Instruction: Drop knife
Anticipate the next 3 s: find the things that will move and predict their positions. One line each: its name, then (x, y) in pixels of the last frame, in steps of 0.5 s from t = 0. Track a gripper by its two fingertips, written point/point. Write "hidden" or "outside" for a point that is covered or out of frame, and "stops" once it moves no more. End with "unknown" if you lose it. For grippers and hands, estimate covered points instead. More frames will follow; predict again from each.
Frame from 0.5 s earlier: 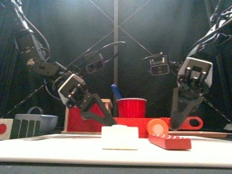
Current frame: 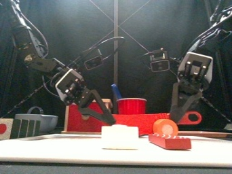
red toy knife: (153, 122) (161, 108) (169, 95) (181, 90) (201, 98) (208, 112) (214, 125)
orange toy carrot piece: (165, 129) (168, 129) (170, 129) (170, 129) (165, 129) stops
left gripper: (114, 124)/(116, 122) (113, 108)/(115, 105) (112, 91)/(114, 88) (111, 81)/(113, 78) (111, 81)/(113, 77) (111, 82)/(113, 78) (110, 83)/(112, 80)
right gripper: (174, 123)/(173, 122) (183, 108)/(182, 109) (192, 94)/(191, 95) (208, 89)/(206, 90) (231, 95)/(231, 95) outside outside

